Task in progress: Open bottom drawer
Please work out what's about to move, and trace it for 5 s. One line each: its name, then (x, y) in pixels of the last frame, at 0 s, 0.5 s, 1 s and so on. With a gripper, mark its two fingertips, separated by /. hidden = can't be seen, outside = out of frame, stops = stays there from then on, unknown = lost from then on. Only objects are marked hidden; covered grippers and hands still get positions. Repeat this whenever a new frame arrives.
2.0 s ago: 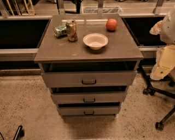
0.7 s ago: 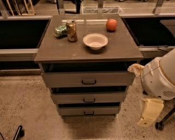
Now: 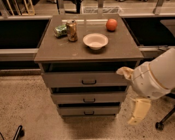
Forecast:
robot gripper with yellow fingers: (117, 72)/(129, 123) (104, 77)/(107, 121) (99, 80)/(101, 121) (100, 94)/(101, 131) (103, 100)/(103, 134) (107, 102)/(104, 133) (110, 104)/(106, 132) (114, 106)/(110, 132) (111, 107)/(110, 133) (110, 109)/(112, 133) (106, 108)/(108, 132)

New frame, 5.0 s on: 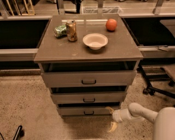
robot gripper with yellow fingers: (106, 108)/(108, 132) (106, 106)/(108, 130) (106, 104)/(109, 128) (106, 104)/(108, 127) (107, 104)/(109, 126) (107, 104)/(108, 123) (106, 106)/(106, 118) (107, 106)/(107, 117) (108, 104)/(107, 120) (109, 103)/(108, 123) (109, 104)/(108, 123)

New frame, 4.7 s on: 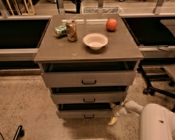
grey drawer with black handle: (89, 112) (89, 112) (89, 112) (89, 112) (89, 113) (89, 113) (89, 113) (89, 113) (89, 113) (89, 113) (89, 116)
robot gripper with yellow fingers: (110, 103)/(109, 124) (109, 105)/(108, 123) (108, 108)/(108, 121) (107, 110)/(108, 121) (107, 111)/(109, 123) (107, 112)/(110, 128) (107, 110)/(112, 130) (108, 108)/(114, 131) (109, 110)/(112, 128) (110, 112)/(111, 124) (110, 116)/(111, 124)

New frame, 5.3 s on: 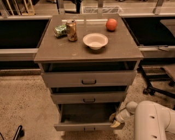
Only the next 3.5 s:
grey drawer with black handle: (89, 117) (89, 117) (89, 116) (89, 116) (89, 118) (89, 122) stops
robot gripper with yellow fingers: (110, 120)/(111, 126) (109, 113)/(111, 127) (110, 110)/(115, 133) (110, 116)/(115, 137) (110, 121)/(112, 138) (110, 130)/(111, 137) (112, 135)/(112, 138) (111, 125)/(118, 139)

